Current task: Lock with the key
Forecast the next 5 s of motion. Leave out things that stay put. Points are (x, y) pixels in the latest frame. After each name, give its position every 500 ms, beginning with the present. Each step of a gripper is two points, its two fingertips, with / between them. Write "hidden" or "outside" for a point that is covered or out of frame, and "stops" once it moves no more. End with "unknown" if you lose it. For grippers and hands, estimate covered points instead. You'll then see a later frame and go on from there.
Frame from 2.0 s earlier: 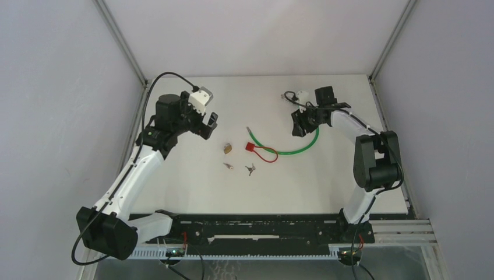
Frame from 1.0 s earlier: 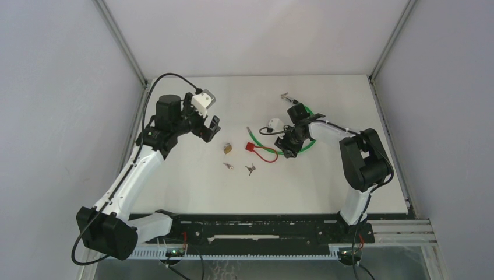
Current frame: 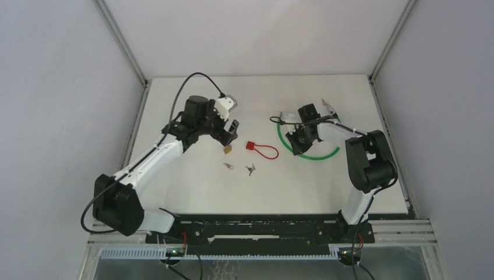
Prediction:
green cable lock: (313, 138) (311, 145) (311, 147) (311, 147) (311, 147) (310, 147) (309, 148) (309, 147) (310, 147) (315, 149) (310, 150)
silver cable lock keys: (325, 103) hidden (332, 117) (332, 117) (332, 117) (330, 116) (330, 117) (329, 114) (333, 112) (342, 115) (335, 115)
left gripper: (227, 146)/(237, 136) (255, 132)/(264, 127) (269, 126)/(276, 122) (269, 128)/(277, 124) (270, 128)/(277, 125) (270, 129)/(277, 125) (273, 132)/(279, 132) stops
right gripper: (294, 155)/(300, 154) (311, 144)/(319, 145) (335, 125)/(343, 125) (334, 125)/(340, 127) (334, 127)/(340, 128) (333, 127)/(339, 128) (333, 129)/(340, 129) (333, 125)/(340, 126) (336, 125)/(343, 126) (343, 130)/(350, 131) (336, 130)/(343, 131)

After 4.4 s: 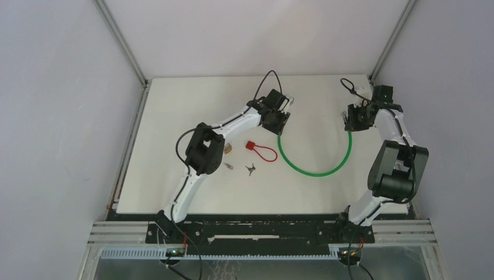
green cable lock: (316, 149) (311, 150) (307, 150) (303, 150) (299, 151) (295, 151) (297, 155) (298, 159) (300, 159) (302, 158) (304, 157)
silver cable lock keys: (344, 115) (337, 115) (329, 116) (321, 116) (314, 116) (307, 117) (303, 121) (299, 125) stops
left gripper: (276, 134)/(282, 135) (276, 134)/(281, 134) (275, 134)/(281, 134) (274, 134)/(280, 134) (274, 134)/(280, 133) (274, 135)/(280, 134) (278, 141)/(284, 140) (282, 146)/(287, 146) stops
right gripper: (345, 130)/(352, 131) (338, 130)/(345, 131) (331, 130)/(338, 131) (324, 130)/(331, 131) (317, 130)/(324, 131) (311, 130)/(317, 132) (307, 133)/(314, 135) (303, 136)/(310, 138) stops

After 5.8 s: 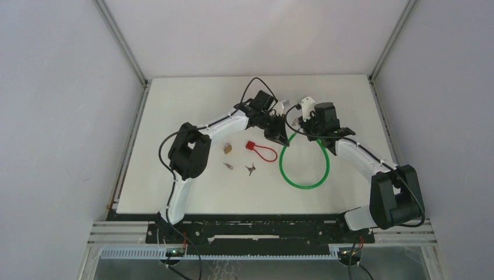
green cable lock: (305, 157) (304, 157) (304, 157) (304, 157) (305, 158) (305, 160) (306, 161) (306, 163) (307, 164) stops
left gripper: (285, 145)/(289, 145) (284, 147)/(289, 146) (284, 148)/(289, 147) (284, 148)/(289, 148) (284, 150)/(288, 149) (284, 151)/(288, 149) (284, 152)/(288, 150) (284, 153)/(288, 151) stops
right gripper: (304, 135)/(311, 139) (304, 135)/(311, 139) (304, 135)/(311, 139) (304, 135)/(311, 139) (303, 136)/(310, 141) (302, 138)/(308, 143) (301, 140)/(307, 144) (300, 141)/(306, 146) (299, 143)/(304, 148) (298, 145)/(303, 150) (297, 146)/(301, 151)

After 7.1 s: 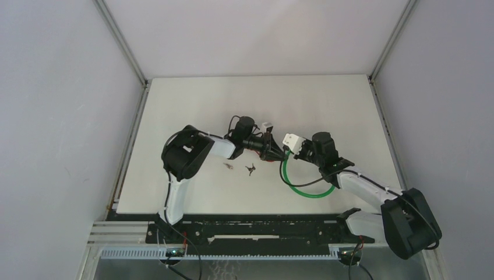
green cable lock: (310, 173) (309, 173) (309, 170) (309, 168) (313, 169) (317, 171) (316, 171) (316, 169) (316, 169) (315, 169) (317, 159)
silver cable lock keys: hidden hidden hidden (286, 145) (309, 143) (332, 140) (337, 139) (337, 137) (336, 137) (334, 136) (339, 119)
left gripper: (283, 161)/(286, 157) (283, 162)/(287, 159) (283, 163)/(287, 160) (282, 163)/(286, 160) (282, 161)/(286, 158) (282, 159)/(286, 157) (280, 158)/(285, 155) (279, 153)/(284, 151) (279, 153)/(284, 151) (279, 153)/(284, 151) (279, 147)/(287, 146)
right gripper: (293, 153)/(296, 159) (291, 152)/(294, 157) (293, 151)/(298, 157) (294, 150)/(302, 156) (298, 146)/(306, 150) (302, 142)/(311, 145) (324, 137)/(332, 140) (337, 144)/(345, 145) (338, 149)/(346, 149) (337, 149)/(345, 149) (342, 132)/(349, 135)

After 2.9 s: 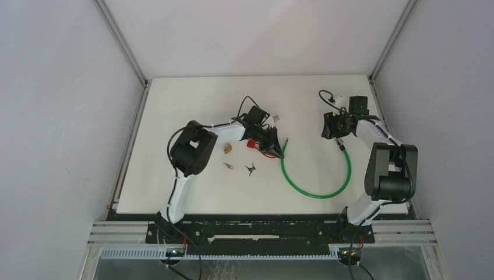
green cable lock: (316, 171) (316, 169) (316, 169) (315, 169) (317, 160) (319, 152) (323, 143) (319, 142) (310, 147) (297, 159) (285, 171)
silver cable lock keys: (337, 139) (337, 137) (337, 137) (335, 136) (339, 121) (342, 108) (350, 98) (345, 93) (331, 91) (306, 98) (287, 109)
left gripper: (280, 159)/(285, 156) (279, 153)/(284, 151) (279, 153)/(284, 151) (279, 153)/(284, 151) (280, 148)/(286, 147) (276, 142)/(288, 142) (276, 137)/(285, 137) (270, 128)/(282, 128) (262, 119)/(280, 117) (259, 111)/(280, 107) (257, 114)/(278, 112)
right gripper: (322, 136)/(330, 139) (336, 144)/(345, 145) (338, 148)/(346, 148) (337, 149)/(345, 149) (342, 133)/(349, 137) (345, 123)/(352, 127) (352, 112)/(359, 117) (346, 106)/(353, 112) (333, 103)/(339, 109) (310, 109)/(316, 114) (293, 118)/(298, 123)

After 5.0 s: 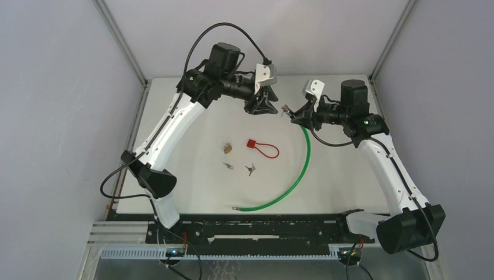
green cable lock: (284, 172) (280, 176) (280, 176) (279, 176) (277, 176) (273, 174) stops
left gripper: (257, 114)/(278, 112) (275, 120)/(282, 115) (279, 117)/(282, 114) (280, 120)/(283, 118) (281, 125)/(284, 122) (285, 127)/(287, 125) (286, 128)/(289, 126) (287, 129)/(289, 127) (287, 131)/(289, 129) stops
right gripper: (291, 119)/(296, 124) (287, 124)/(293, 128) (287, 125)/(293, 128) (288, 126)/(293, 131) (289, 129)/(294, 133) (289, 133)/(294, 137) (289, 137)/(295, 141) (288, 140)/(294, 144) stops

